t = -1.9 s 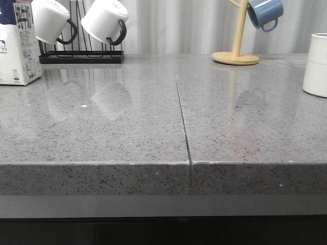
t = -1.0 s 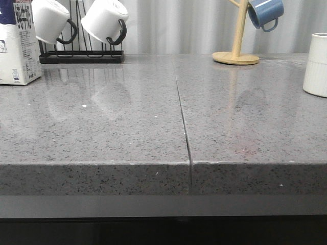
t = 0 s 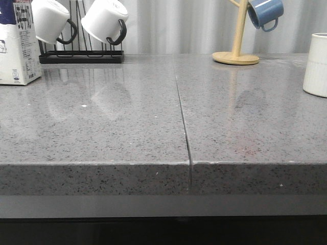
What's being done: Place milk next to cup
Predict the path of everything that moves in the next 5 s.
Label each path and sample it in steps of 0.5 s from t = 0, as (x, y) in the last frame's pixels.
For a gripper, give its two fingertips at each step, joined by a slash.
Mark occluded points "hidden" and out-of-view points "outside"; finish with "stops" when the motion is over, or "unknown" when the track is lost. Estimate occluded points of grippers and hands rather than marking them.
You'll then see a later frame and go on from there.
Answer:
cream HOME mug: (323, 65) (323, 65) (323, 65) (323, 65) (323, 65) (321, 65) (318, 64) (259, 51) (198, 57) (183, 65) (183, 65)
robot's right gripper: outside outside outside outside outside outside outside (316, 12)/(318, 12) (221, 26)/(222, 26) (214, 33)/(221, 33) (211, 33)/(224, 33)

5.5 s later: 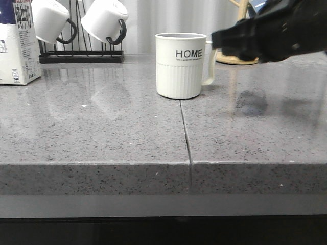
robot's left gripper: outside outside outside outside outside outside outside outside outside outside outside/(15, 11)
robot's right gripper: (239, 16)/(255, 16) outside outside stops

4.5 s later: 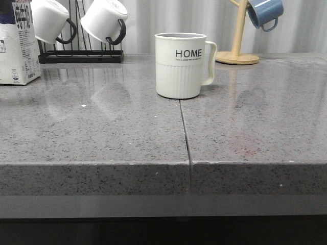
blue and white milk carton: (15, 41) (13, 40) (12, 39) (10, 38) (27, 36) (74, 33) (113, 37) (124, 42) (127, 45) stops
robot's left gripper: outside outside/(15, 11) outside/(16, 16) outside/(8, 13) outside outside outside (125, 11)/(153, 13) (120, 15)/(160, 17) (91, 11)/(135, 14) outside

